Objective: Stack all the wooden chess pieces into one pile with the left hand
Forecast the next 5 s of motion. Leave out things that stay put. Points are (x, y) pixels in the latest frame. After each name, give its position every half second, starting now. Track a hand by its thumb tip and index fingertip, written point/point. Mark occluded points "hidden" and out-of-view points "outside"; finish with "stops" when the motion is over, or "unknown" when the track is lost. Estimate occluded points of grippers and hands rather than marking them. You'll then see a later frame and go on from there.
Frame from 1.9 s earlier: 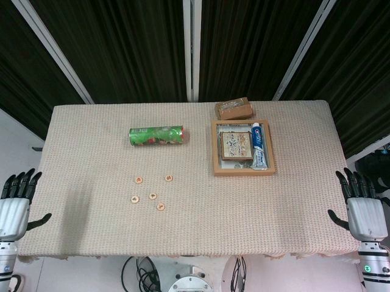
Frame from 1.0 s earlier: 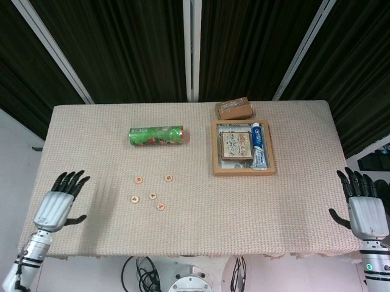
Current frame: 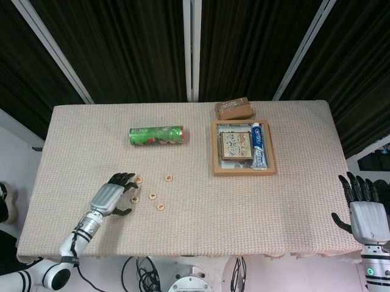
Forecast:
round wooden chess piece: (135, 199) (135, 199) (134, 199) (134, 196) (137, 186) (138, 180) (139, 179) (139, 179) hidden hidden hidden
left robot hand: (131, 210)/(138, 187) (135, 205)/(139, 191) (134, 204)/(136, 194) (134, 202)/(135, 192) (137, 192)/(139, 182) (138, 185)/(140, 175) (139, 185)/(142, 172) (145, 190)/(151, 173) (148, 202)/(155, 188) (150, 202)/(156, 190) (152, 201)/(156, 191)

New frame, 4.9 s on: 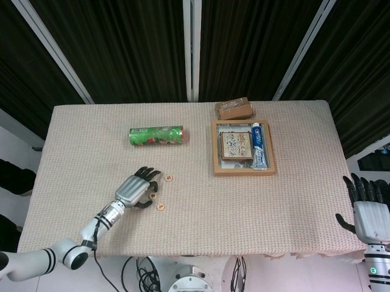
round wooden chess piece: (153, 196) (153, 196) (152, 190) (143, 178) (142, 178) (140, 178) (140, 178) hidden (140, 178) stops
left robot hand: (152, 201)/(156, 191) (152, 201)/(155, 192) (150, 195)/(154, 186) (143, 182)/(145, 173) (141, 182)/(144, 173) (138, 182)/(141, 172) (144, 185)/(151, 168) (149, 207)/(158, 192) (153, 214)/(162, 200) (158, 213)/(165, 200) (159, 211)/(163, 201)

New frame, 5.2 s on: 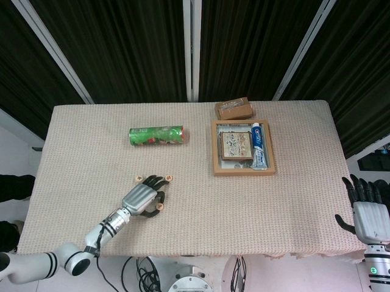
round wooden chess piece: (160, 206) (154, 197) (141, 178) stops
left robot hand: (158, 211)/(161, 202) (152, 201)/(155, 192) (141, 182)/(143, 173) (140, 182)/(141, 174) (138, 182)/(140, 174) (137, 182)/(141, 170) (136, 182)/(141, 161) (140, 188)/(143, 149) (150, 187)/(147, 149) (149, 183)/(146, 147) (147, 182)/(144, 146)

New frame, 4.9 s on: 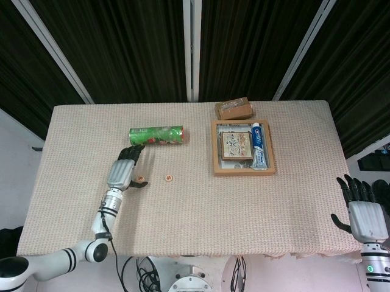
left robot hand: (147, 182)/(144, 146) (146, 181)/(142, 145) (149, 185)/(149, 154) (146, 191)/(154, 168) (141, 193)/(150, 173) (139, 193)/(146, 175) (138, 193)/(145, 176) (139, 193)/(146, 175) (145, 192)/(153, 172) (158, 189)/(163, 171) (167, 186)/(170, 171)

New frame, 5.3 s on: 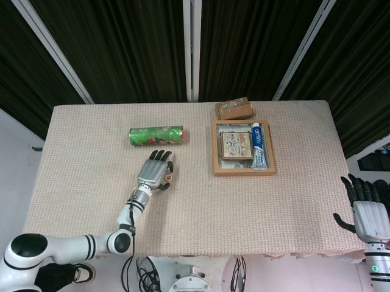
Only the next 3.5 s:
round wooden chess piece: (169, 178) (169, 178) (164, 176) (145, 174) (132, 176) (137, 176) stops
left robot hand: (169, 184)/(171, 172) (169, 182)/(170, 173) (164, 181)/(166, 172) (145, 178)/(146, 169) (132, 181)/(133, 172) (137, 181)/(138, 172) (138, 180)/(140, 172) (136, 180)/(139, 166)
right robot hand: (335, 214)/(342, 178) (335, 214)/(343, 178) (335, 215)/(342, 178) (328, 214)/(334, 177) (320, 213)/(323, 176) (322, 213)/(325, 177) stops

